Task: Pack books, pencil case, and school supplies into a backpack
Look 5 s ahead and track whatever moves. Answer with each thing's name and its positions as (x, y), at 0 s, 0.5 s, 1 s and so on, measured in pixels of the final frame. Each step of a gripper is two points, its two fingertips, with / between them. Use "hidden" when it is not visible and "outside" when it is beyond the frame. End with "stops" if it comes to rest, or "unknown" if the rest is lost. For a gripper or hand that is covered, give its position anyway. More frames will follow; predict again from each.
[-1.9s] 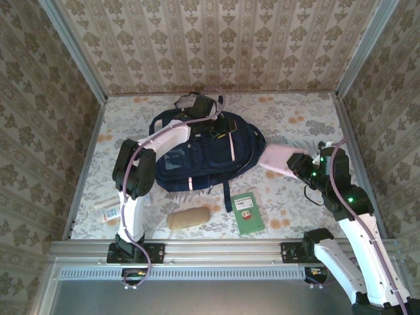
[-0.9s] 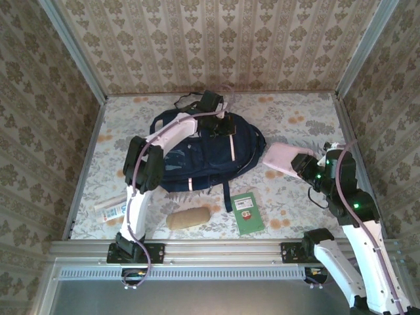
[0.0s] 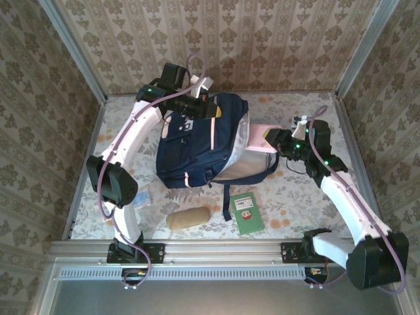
navy blue backpack: (213, 144) (213, 144) (212, 143) (211, 143) (213, 151) (214, 152) (213, 152) (213, 151) (213, 149) (205, 144) (199, 141)
robot's left gripper: (211, 114)/(211, 114) (209, 109)/(209, 109) (205, 108)/(205, 108) (203, 110)/(203, 110) (223, 127)/(223, 127) (227, 130)/(227, 130) (226, 130)/(227, 130) (221, 125)/(221, 125) (214, 120)/(214, 120) (199, 108)/(199, 108) (201, 111)/(201, 110)
robot's right gripper: (265, 135)/(269, 139) (220, 136)/(226, 142) (222, 132)/(236, 141) (245, 151)/(262, 157) (260, 156)/(275, 160) (257, 151)/(266, 156) (252, 150)/(259, 153) (263, 152)/(264, 152) (263, 149)/(263, 150) (264, 150)/(267, 152) (252, 126)/(261, 129)

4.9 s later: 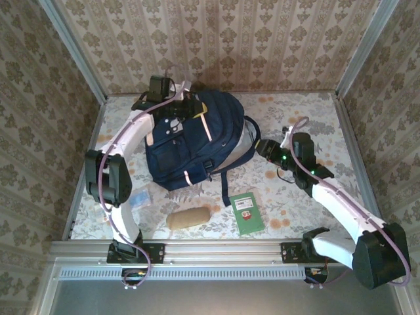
robot's left gripper: (198, 109)/(198, 109) (202, 111)/(202, 111) (202, 113)/(202, 113) (191, 108)/(192, 108) (181, 102)/(181, 102) (183, 105)/(183, 105) (187, 108)/(187, 108) (187, 108)/(187, 108) (182, 105)/(182, 105) (179, 104)/(179, 103) (181, 97)/(181, 97)
robot's right gripper: (258, 144)/(265, 148) (243, 133)/(255, 138) (243, 136)/(244, 136) (237, 128)/(237, 128) (239, 125)/(239, 126) (237, 122)/(243, 124) (236, 129)/(246, 128) (239, 131)/(239, 131) (240, 125)/(240, 125) (239, 124)/(239, 125) (233, 130)/(232, 134)

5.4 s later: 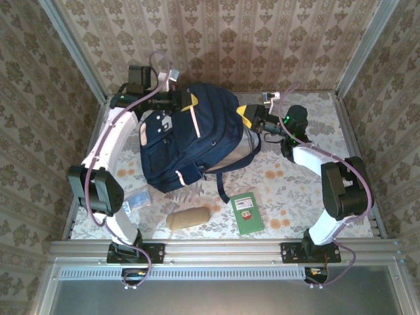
navy blue backpack: (196, 137) (201, 138) (201, 137) (202, 145) (202, 150) stops
tan oblong case: (188, 218) (188, 218) (188, 218) (188, 218) (188, 218) (188, 218) (187, 217) (199, 193) (239, 160) (277, 143) (280, 145)
robot's left gripper: (190, 101)/(190, 101) (192, 105)/(192, 105) (187, 100)/(187, 100) (214, 118)/(215, 117) (175, 116)/(187, 114) (150, 143)/(163, 138) (152, 145)/(164, 140) (154, 143)/(166, 138) (192, 124)/(206, 121) (215, 127)/(226, 124) (221, 128)/(221, 128)
robot's right gripper: (238, 110)/(239, 115) (233, 103)/(233, 104) (250, 101)/(256, 108) (266, 144)/(280, 148) (223, 196)/(237, 183) (200, 226)/(202, 202) (198, 224)/(199, 205) (203, 218)/(206, 204) (254, 159)/(268, 154) (275, 159)/(290, 159) (276, 160)/(292, 160)

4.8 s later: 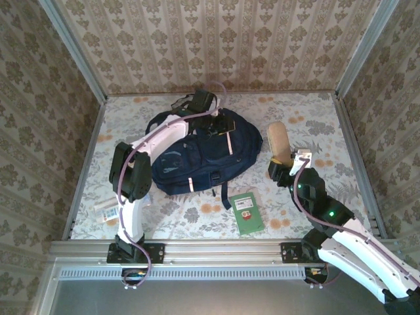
navy blue backpack: (203, 150) (202, 149) (201, 145) (204, 148) (200, 146) (201, 146) (197, 146) (193, 145) (189, 144) stops
green notebook: (247, 213) (247, 213) (247, 213) (247, 213) (247, 213) (247, 213) (247, 213) (239, 212) (230, 211) (222, 209) (219, 206)
robot's left gripper: (218, 127)/(224, 126) (214, 125)/(214, 125) (196, 118)/(196, 118) (192, 118)/(192, 118) (185, 114)/(185, 114) (189, 115)/(189, 114) (198, 122)/(198, 122) (192, 133)/(203, 134) (201, 180)/(214, 182) (176, 168)/(193, 167) (172, 194)/(188, 191)
robot's right gripper: (275, 160)/(290, 159) (278, 160)/(293, 160) (261, 162)/(274, 160) (218, 159)/(229, 153) (211, 148)/(228, 140) (245, 151)/(263, 146) (239, 200)/(260, 190) (252, 214)/(273, 212) (245, 219)/(263, 220) (211, 226)/(226, 225) (220, 197)/(235, 196)

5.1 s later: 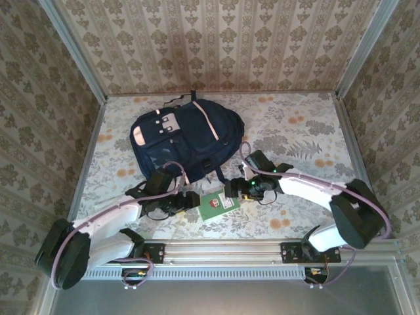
green notebook: (219, 205) (217, 204) (215, 203) (216, 196) (218, 187) (217, 181) (217, 174) (215, 170) (215, 166) (217, 163) (230, 160)
robot's left gripper: (176, 204)/(191, 200) (186, 203)/(199, 199) (186, 203)/(199, 199) (180, 199)/(195, 195) (179, 187)/(191, 178) (191, 179)/(200, 171) (198, 165)/(200, 163) (197, 160)/(198, 158) (197, 152)/(199, 150) stops
robot's right gripper: (227, 196)/(243, 197) (226, 202)/(235, 204) (226, 200)/(231, 201) (230, 197)/(230, 197) (233, 183)/(233, 183) (233, 180)/(233, 181) (233, 179)/(233, 179) (230, 173)/(239, 182) (220, 163)/(223, 173) (226, 159)/(226, 166) (229, 164)/(229, 165)

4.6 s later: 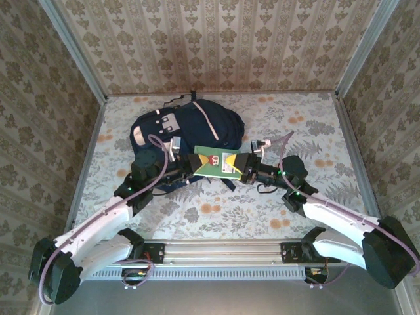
navy blue backpack: (186, 144) (186, 144) (186, 144) (186, 144) (186, 144) (192, 143) (208, 143) (218, 142) (215, 140) stops
green notebook: (217, 162) (233, 159) (252, 164) (265, 173) (267, 176) (273, 177) (288, 172) (277, 163) (251, 154) (249, 147) hidden
robot's left gripper: (197, 152)/(198, 150) (199, 153)/(200, 151) (179, 150)/(190, 143) (190, 121)/(197, 116) (196, 114)/(201, 108) (206, 112)/(206, 112) (233, 126)/(233, 125) (210, 105)/(210, 105) (214, 103)/(214, 103) (216, 102)/(216, 102) (211, 100)/(211, 100)
robot's right gripper: (227, 160)/(227, 166) (229, 164)/(230, 165) (265, 169)/(267, 170) (273, 178)/(275, 179) (273, 182)/(275, 182) (275, 182)/(277, 183) (301, 174)/(304, 175) (283, 168)/(285, 168) (260, 155)/(261, 155) (234, 151)/(235, 152) (197, 137)/(209, 143)

